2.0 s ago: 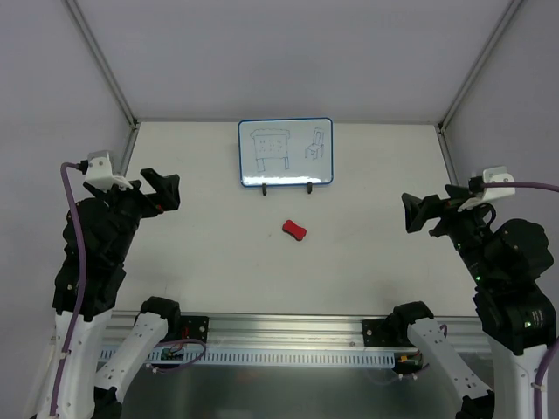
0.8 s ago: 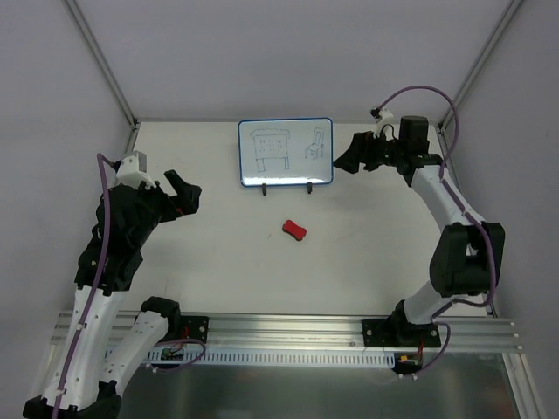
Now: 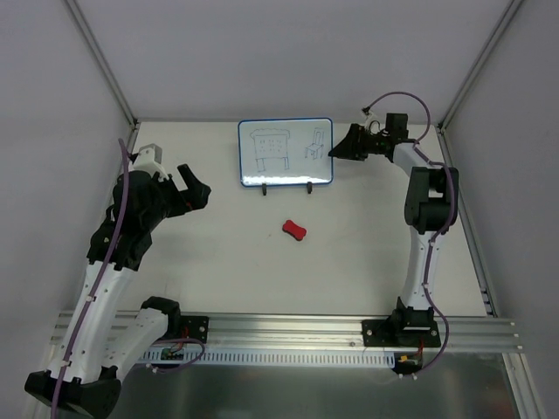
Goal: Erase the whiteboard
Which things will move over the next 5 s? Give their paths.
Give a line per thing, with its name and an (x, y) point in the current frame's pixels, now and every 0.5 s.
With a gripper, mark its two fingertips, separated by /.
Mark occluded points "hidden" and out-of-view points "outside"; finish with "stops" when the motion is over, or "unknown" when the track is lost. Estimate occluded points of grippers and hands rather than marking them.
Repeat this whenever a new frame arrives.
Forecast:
blue-framed whiteboard: (286, 152) (286, 152) (285, 152) (285, 151) (281, 142) (266, 123) (270, 152) (288, 181) (310, 197) (336, 193) (360, 188)
red bone-shaped eraser: (294, 230) (294, 230) (294, 230) (294, 230) (294, 230) (294, 230) hidden hidden hidden hidden (319, 217)
robot's left gripper: (180, 193)/(208, 187) (181, 193)/(210, 186) (181, 193)/(210, 187) (184, 194)/(212, 187) (185, 194)/(213, 188) (185, 194)/(213, 188) (185, 194)/(213, 189) (191, 199)/(218, 193) (200, 203)/(225, 198) (227, 214)/(253, 211) (253, 210)/(280, 209)
robot's right gripper: (328, 155)/(337, 157) (317, 166)/(324, 169) (324, 168)/(326, 169) (323, 170)/(324, 170) (323, 157)/(323, 157) (312, 132)/(312, 132) (309, 149)/(309, 149) (326, 168)/(326, 168) (342, 180)/(343, 180) (382, 174)/(382, 174) (397, 167)/(398, 167)

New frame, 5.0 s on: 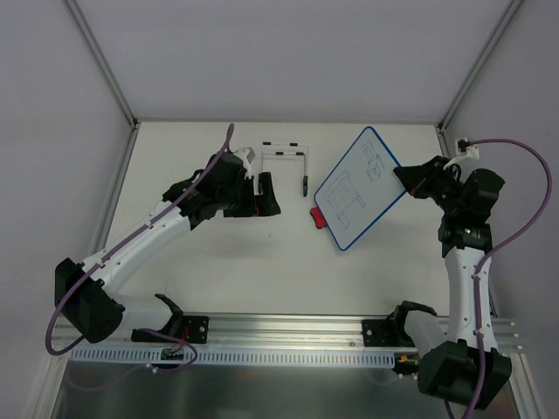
blue-framed whiteboard: (359, 188) (368, 188) (365, 192) (362, 195) (359, 198) (354, 202) (341, 210) (338, 212) (340, 211) (343, 209) (344, 209)
red bone-shaped eraser: (319, 217) (319, 217) (318, 218) (315, 219) (311, 221) (306, 224) (313, 210) (329, 208) (337, 207) (324, 201) (337, 197)
robot's left gripper: (252, 211)/(279, 209) (280, 208)/(305, 205) (300, 214)/(322, 211) (302, 218)/(320, 216) (305, 218)/(316, 217) (302, 221)/(310, 220) (312, 201)/(319, 200) (329, 203)/(336, 203) (327, 203)/(333, 203) (307, 202)/(313, 200) (343, 192)/(349, 191)
robot's right gripper: (395, 168)/(396, 168) (408, 166)/(409, 166) (402, 182)/(403, 183) (401, 186)/(402, 186) (399, 189)/(400, 189) (395, 192)/(396, 192) (383, 202)/(384, 203) stops

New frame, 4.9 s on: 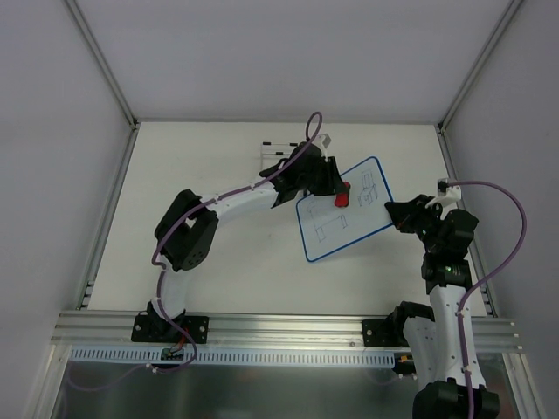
blue-framed whiteboard: (344, 209) (345, 209) (348, 209) (350, 207) (350, 208) (350, 208) (349, 209) (349, 209) (349, 209) (351, 209) (356, 208)
red bone-shaped eraser: (342, 194) (314, 207) (309, 217) (331, 223) (330, 224) (323, 218) (352, 216) (349, 228) (330, 224) (315, 228) (326, 238)
robot's left gripper: (341, 191)/(347, 190) (318, 202)/(324, 201) (298, 214)/(303, 212) (331, 220)/(337, 220) (333, 219)/(338, 219) (317, 215)/(322, 214) (351, 211)/(356, 212) (348, 223)/(353, 224) (323, 220)/(328, 220) (311, 223)/(316, 222) (327, 237)/(332, 238)

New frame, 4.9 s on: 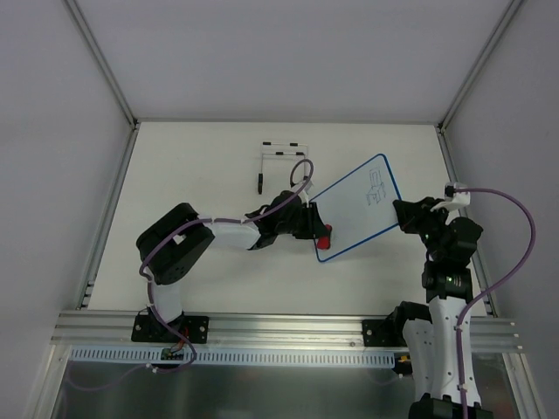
blue-framed whiteboard: (355, 208) (356, 207) (354, 208) (347, 212) (342, 217) (339, 220) (337, 221) stops
red bone-shaped eraser: (324, 237) (331, 244) (320, 242) (326, 223) (354, 215) (369, 214) (345, 207) (355, 216) (353, 212) (342, 197) (356, 198)
robot's left gripper: (323, 233)/(328, 233) (330, 240)/(335, 241) (310, 238)/(315, 238) (323, 220)/(328, 220) (353, 195)/(358, 195) (373, 210)/(378, 212) (341, 203)/(346, 204) (347, 205)/(352, 206) (363, 216)/(369, 218) (334, 188)/(339, 189) (363, 194)/(368, 196)
robot's right gripper: (394, 201)/(395, 201) (395, 200)/(396, 200) (393, 202)/(394, 202) (390, 204)/(391, 204) (386, 211)/(387, 211) (384, 214)/(385, 215) (383, 217)/(384, 217) stops

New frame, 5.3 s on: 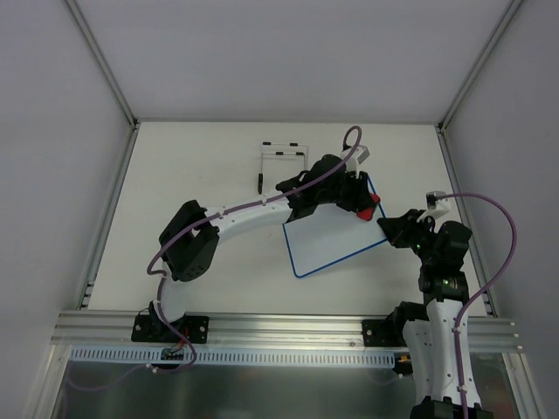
red bone-shaped eraser: (369, 207) (334, 184) (351, 192) (359, 199) (348, 196) (355, 193) (356, 200) (354, 209) (312, 223) (268, 237) (252, 247)
robot's left gripper: (367, 200)/(372, 203) (333, 179)/(338, 180) (360, 192)/(365, 193) (353, 190)/(358, 192) (340, 189)/(346, 190) (359, 188)/(364, 190) (341, 179)/(346, 180) (358, 201)/(363, 203) (308, 217)/(313, 218) (262, 234)/(267, 233) (237, 243)/(261, 237)

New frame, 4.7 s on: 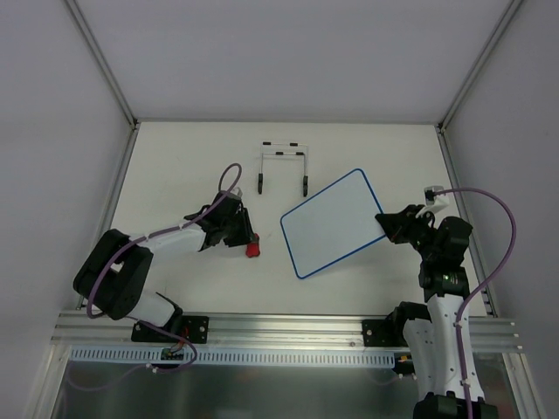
blue-framed whiteboard: (333, 223) (331, 222) (331, 217) (329, 217) (326, 219) (325, 222) (325, 223) (325, 223) (325, 222) (313, 214) (294, 204)
robot's left gripper: (250, 240)/(255, 239) (236, 240)/(262, 234) (251, 220)/(275, 220) (275, 175)/(286, 192) (288, 191)/(290, 203) (296, 195)/(297, 205) (300, 200)/(300, 207) (301, 204)/(301, 207) (298, 206)/(298, 206) (291, 193)/(291, 194) (287, 181)/(287, 182)
robot's right gripper: (377, 215)/(378, 215) (376, 211)/(376, 211) (374, 202)/(375, 202) (370, 201)/(371, 201) (367, 203)/(368, 203) (366, 205)/(366, 204) (365, 204)/(366, 204) (365, 204)/(366, 204) (366, 203)/(368, 201) (361, 208)/(378, 202) (364, 207)/(385, 203)

